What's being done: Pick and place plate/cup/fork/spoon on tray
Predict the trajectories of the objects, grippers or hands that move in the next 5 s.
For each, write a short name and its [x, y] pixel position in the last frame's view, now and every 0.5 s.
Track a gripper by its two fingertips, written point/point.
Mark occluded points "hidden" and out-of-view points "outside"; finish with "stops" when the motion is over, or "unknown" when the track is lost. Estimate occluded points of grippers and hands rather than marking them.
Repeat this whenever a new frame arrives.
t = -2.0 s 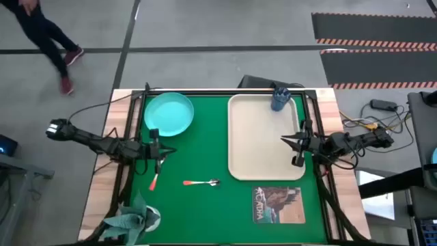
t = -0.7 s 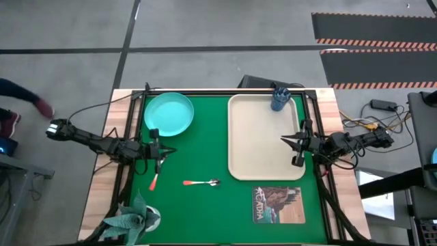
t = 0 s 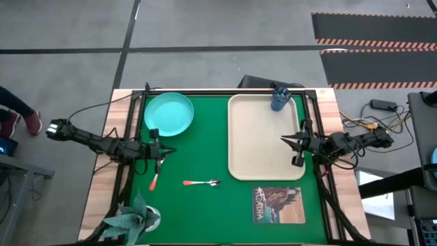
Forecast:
blue translucent cup: [280, 99] [280, 99] [280, 99] [280, 99] [280, 99] [280, 99] [280, 99] [281, 99] [275, 99] [253, 100] [243, 103]
robot's left gripper: [177, 150]/[177, 150] [177, 149]/[177, 149] [172, 137]/[172, 137] [167, 130]/[167, 131] stops
robot's right gripper: [277, 140]/[278, 139] [279, 138]/[280, 137] [280, 137]/[280, 136] [281, 116]/[281, 116] [269, 104]/[269, 104] [275, 94]/[277, 93] [274, 99]/[279, 96] [274, 101]/[277, 99] [271, 102]/[271, 102] [248, 105]/[248, 105] [239, 107]/[239, 107]

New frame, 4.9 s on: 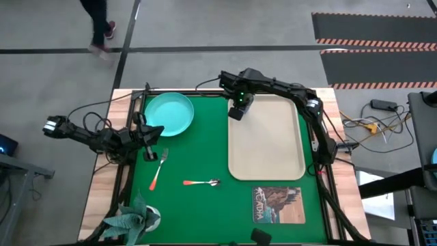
robot's left gripper: [166, 128]/[166, 129] [166, 129]/[166, 129] [167, 129]/[167, 129] [171, 128]/[171, 128] [180, 130]/[180, 130] [203, 138]/[203, 138] [214, 165]/[214, 165] [206, 190]/[206, 190] [201, 181]/[201, 187] stops
robot's right gripper: [241, 107]/[241, 107] [238, 108]/[239, 106] [239, 102]/[241, 98] [239, 111]/[241, 106] [253, 131]/[254, 127] [262, 136]/[262, 132] [266, 138]/[266, 133] stops

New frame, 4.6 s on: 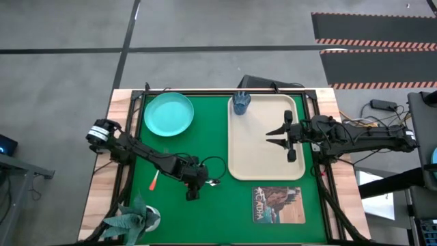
spoon with orange handle: [201, 182] [205, 182] [208, 182] [216, 183] [224, 187] [225, 186] [221, 191] [218, 192] [222, 186] [229, 178] [234, 178]
robot's left gripper: [202, 180]/[202, 186] [202, 181]/[202, 183] [203, 183]/[203, 183] [219, 183]/[219, 183] [225, 189]/[225, 189] [228, 185]/[228, 185] [223, 192]/[223, 192] [222, 192]/[222, 192] [226, 185]/[226, 185] [229, 175]/[229, 176] [228, 175]/[228, 175]
robot's right gripper: [266, 139]/[266, 135] [266, 139]/[266, 135] [266, 139]/[266, 135] [264, 143]/[263, 139] [251, 163]/[248, 155] [241, 174]/[235, 167] [235, 188]/[229, 182] [232, 193]/[226, 187] [227, 189]/[222, 183] [228, 190]/[225, 188] [228, 191]/[228, 191]

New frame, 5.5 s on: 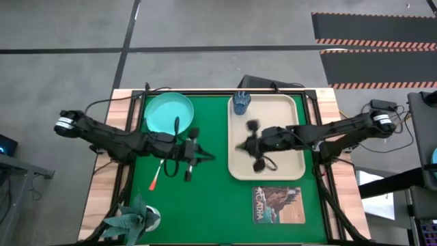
spoon with orange handle: [244, 150] hidden hidden hidden hidden hidden [266, 135] [266, 136] stops
robot's left gripper: [216, 157]/[216, 157] [210, 137]/[210, 137] stops
robot's right gripper: [236, 146]/[236, 146] [257, 124]/[257, 124] [252, 129]/[252, 128] [247, 133]/[249, 130] [255, 130]/[257, 128] [256, 127]/[258, 125] [262, 133]/[265, 128] [263, 134]/[266, 129] [262, 134]/[265, 130] [263, 134]/[265, 131] [263, 134]/[263, 134]

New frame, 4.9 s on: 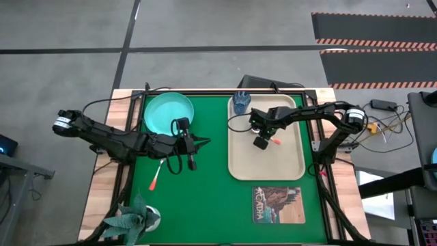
spoon with orange handle: [266, 136] [267, 150] [268, 163] stops
robot's left gripper: [210, 138]/[210, 138] [210, 138]/[210, 138] [210, 138]/[210, 139] [210, 138]/[210, 138] [210, 138]/[210, 139] [210, 138]/[210, 139] [210, 139]/[210, 139] [187, 158]/[187, 158] [167, 169]/[167, 169] [159, 167]/[162, 169] [157, 167]/[162, 170]
robot's right gripper: [263, 134]/[263, 134] [266, 141]/[266, 141] [265, 164]/[265, 163] [266, 164]/[266, 164] [265, 163]/[265, 163] [265, 164]/[265, 161] [248, 160]/[248, 157] [255, 145]/[255, 142] stops

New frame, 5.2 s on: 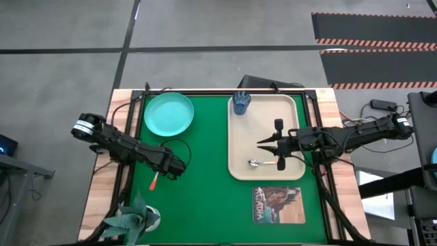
fork with orange handle: [158, 169] [158, 169] [179, 163] [199, 157] [220, 151] [226, 166] [230, 178] [230, 181] [231, 181] [233, 180] [236, 169]
robot's left gripper: [158, 167]/[163, 170] [160, 167]/[164, 170] [164, 165]/[164, 165] [189, 150]/[189, 150] [224, 149]/[224, 149] [232, 173]/[232, 173] [231, 180]/[231, 180] [231, 182]/[231, 182] [231, 181]/[231, 182] [231, 177]/[229, 184] [214, 149]/[215, 157]
robot's right gripper: [257, 146]/[257, 143] [257, 146]/[257, 143] [257, 146]/[257, 143] [257, 146]/[257, 143] [254, 147]/[253, 145] [243, 161]/[242, 155] [234, 181]/[228, 171] [229, 186]/[227, 184] [229, 184]/[229, 184] [229, 185]/[229, 185] [237, 159]/[237, 159]

